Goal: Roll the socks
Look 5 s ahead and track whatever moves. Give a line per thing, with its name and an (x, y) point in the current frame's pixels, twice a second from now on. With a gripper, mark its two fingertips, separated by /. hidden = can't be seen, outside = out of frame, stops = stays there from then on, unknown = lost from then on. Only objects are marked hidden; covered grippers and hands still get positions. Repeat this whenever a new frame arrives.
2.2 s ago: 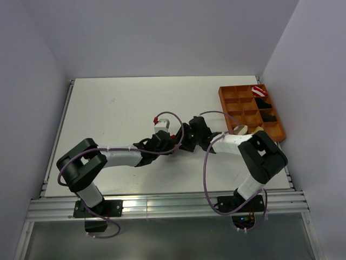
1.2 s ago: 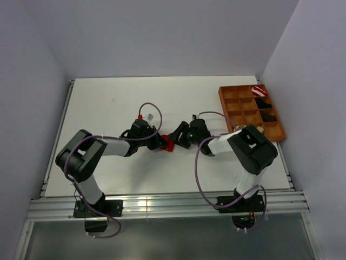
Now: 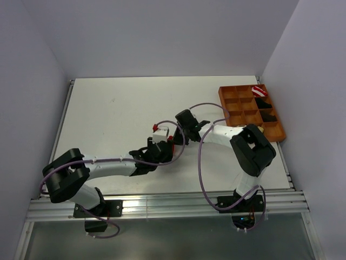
red sock: (169, 144) hidden hidden (164, 146) (165, 146) (162, 145) (158, 145) (156, 145) (157, 145) (158, 145) (181, 136)
robot's left gripper: (159, 149)/(170, 151) (165, 146)/(176, 149) (168, 145)/(173, 145) (168, 147)/(169, 147) (164, 147)/(166, 146) (159, 145)/(160, 145) (155, 145)/(156, 144) (154, 146)/(154, 145) (154, 146)/(154, 145) (154, 148)/(155, 146) (133, 144)/(141, 139)
robot's right gripper: (172, 143)/(172, 143) (172, 143)/(172, 144) (172, 143)/(172, 143) (168, 143)/(171, 145) (168, 132)/(178, 138) (167, 138)/(175, 143) (159, 144)/(168, 148) (153, 141)/(161, 145) (153, 141)/(157, 143) (157, 142)/(161, 143) (179, 133)/(183, 132)

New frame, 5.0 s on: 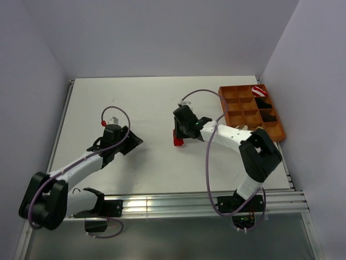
red sock: (178, 138) (225, 118) (252, 111) (252, 110) (252, 113) (252, 117) stops
robot's left gripper: (134, 146)/(142, 141) (107, 126)/(121, 116) (92, 131)/(110, 123) (89, 133)/(107, 125) (88, 132)/(106, 124) (88, 132)/(107, 124) (88, 132)/(107, 124) (88, 132)/(106, 124) (83, 132)/(102, 123) (68, 131)/(88, 122) (63, 139)/(83, 129)
robot's right gripper: (177, 134)/(181, 134) (231, 106)/(235, 108) (255, 107)/(259, 109) (254, 102)/(258, 105) (254, 110)/(258, 112) (252, 116)/(255, 118) (251, 118)/(255, 120) (249, 112)/(260, 120) (272, 84)/(286, 98) (275, 115)/(293, 128) (272, 130)/(291, 141)

